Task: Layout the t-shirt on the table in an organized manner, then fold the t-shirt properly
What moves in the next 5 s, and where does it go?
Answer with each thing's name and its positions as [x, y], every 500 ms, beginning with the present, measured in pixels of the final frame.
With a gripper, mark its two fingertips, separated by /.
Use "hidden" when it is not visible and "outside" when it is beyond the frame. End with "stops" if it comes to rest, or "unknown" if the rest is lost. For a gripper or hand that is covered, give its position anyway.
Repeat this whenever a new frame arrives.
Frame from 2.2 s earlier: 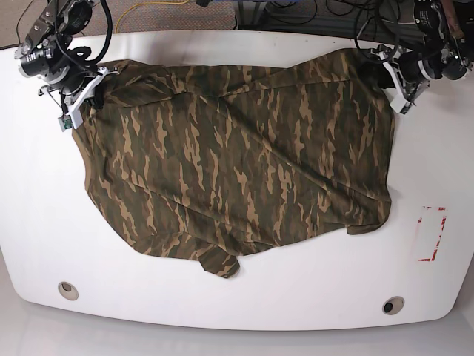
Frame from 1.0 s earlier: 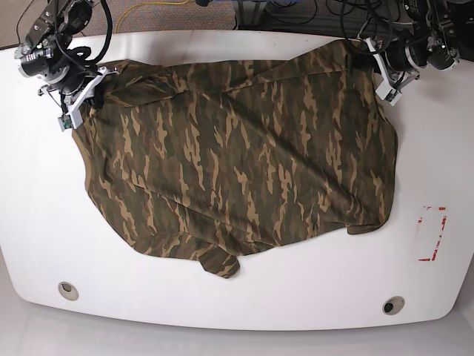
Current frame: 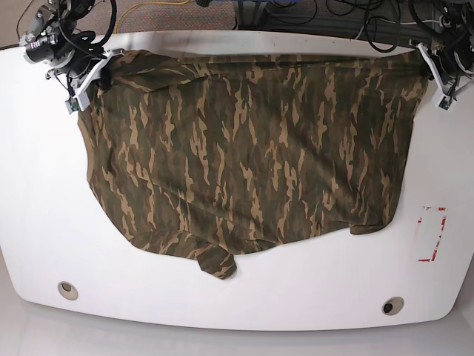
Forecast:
camouflage t-shirt: [244, 149] [237, 162] [234, 168] stops
robot's left gripper: [425, 84]/[424, 83] [416, 139]/[414, 138] [413, 148]/[412, 147] [410, 155]/[409, 155] [406, 155]/[405, 154] [404, 158]/[403, 158] [423, 165]/[411, 161] [417, 142]/[405, 137] [400, 130]/[388, 125] [399, 137]/[387, 132] [402, 133]/[390, 128]
robot's right gripper: [105, 86]/[104, 86] [99, 107]/[98, 107] [96, 126]/[95, 126] [100, 134]/[99, 134] [103, 147]/[102, 147] [99, 146]/[93, 146] [99, 152]/[68, 157] [108, 113]/[76, 117] [106, 105]/[76, 107] [102, 101]/[75, 101] [102, 97]/[82, 95]

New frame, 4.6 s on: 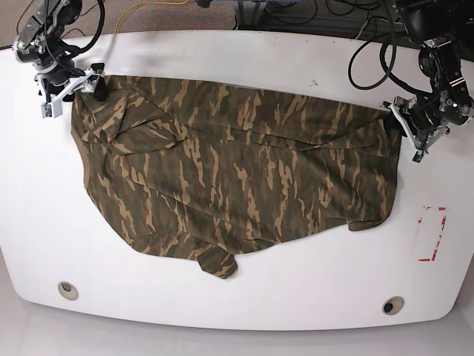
camouflage t-shirt: [232, 168] [232, 168] [233, 165] [233, 165] [234, 163] [236, 153] [240, 135] [241, 128] stops
robot's left gripper: [399, 137]/[387, 132] [402, 132]/[390, 127] [402, 128]/[390, 122] [401, 123]/[389, 118] [395, 122]/[394, 121] [405, 104]/[404, 103] [415, 81]/[413, 80] [418, 78]/[414, 76] [430, 93]/[416, 86] [420, 95]/[407, 87] [397, 91]/[383, 83]
robot's right gripper: [101, 102]/[74, 102] [100, 98]/[83, 97] [94, 98]/[92, 98] [94, 98]/[92, 97] [94, 97]/[92, 97] [94, 85]/[92, 85] [94, 68]/[93, 68] stops

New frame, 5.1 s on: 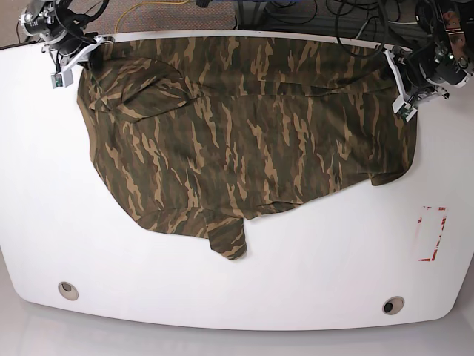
robot's left gripper: [396, 91]/[383, 82] [404, 86]/[391, 77] [400, 79]/[387, 71] [397, 78]/[387, 73] [394, 79]/[392, 78] [395, 81]/[393, 80] [400, 83]/[392, 78] [397, 82]/[394, 80] [401, 85]/[400, 85] [415, 113]/[414, 113] [410, 120]/[409, 120]

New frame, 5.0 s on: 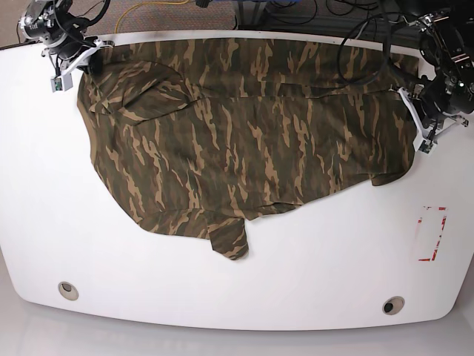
robot's left gripper: [410, 120]/[409, 120] [415, 100]/[402, 94] [404, 97]/[391, 91] [404, 95]/[391, 89] [395, 93]/[391, 91] [394, 95]/[393, 94] [400, 105]/[398, 104] [408, 125]/[407, 124] [406, 129]/[404, 128] [409, 127]/[397, 121] [390, 100]/[381, 93]

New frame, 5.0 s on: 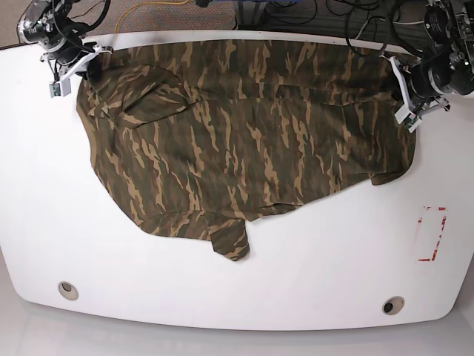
robot's left gripper: [390, 100]/[381, 93] [377, 87]/[369, 79] [387, 100]/[379, 92] [413, 142]/[404, 134] [434, 154]/[425, 148] [415, 123]/[406, 118] [385, 95]/[377, 89] [386, 102]/[378, 97] stops
robot's right gripper: [95, 81]/[94, 81] [96, 83]/[94, 83] [96, 83]/[94, 83] [96, 83]/[94, 83] [96, 83]/[94, 83] [100, 82]/[87, 83] [81, 74]/[61, 72] [100, 97]/[77, 98] [119, 117]/[96, 119] [121, 115]/[100, 115] [118, 109]/[116, 109]

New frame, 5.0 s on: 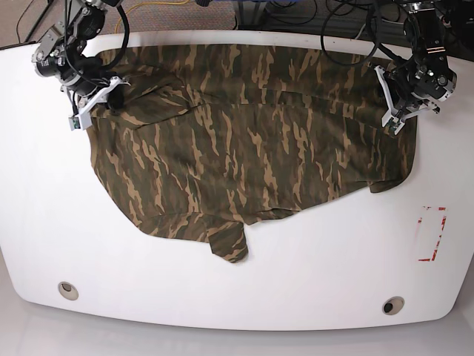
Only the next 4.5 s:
robot's left gripper: [388, 100]/[380, 95] [388, 100]/[379, 94] [388, 100]/[379, 94] [388, 100]/[379, 94] [388, 100]/[380, 94] [388, 100]/[380, 94] [391, 99]/[383, 94] [392, 99]/[383, 93] [400, 100]/[392, 95] [411, 126]/[393, 116]
robot's right gripper: [118, 109]/[116, 109] [122, 119]/[121, 119] [119, 127]/[118, 127] [111, 118]/[104, 119] [98, 106]/[63, 108] [94, 89]/[63, 89] [94, 79]/[79, 77] [82, 77]/[72, 76] [81, 88]/[48, 88] [87, 111]/[54, 111]

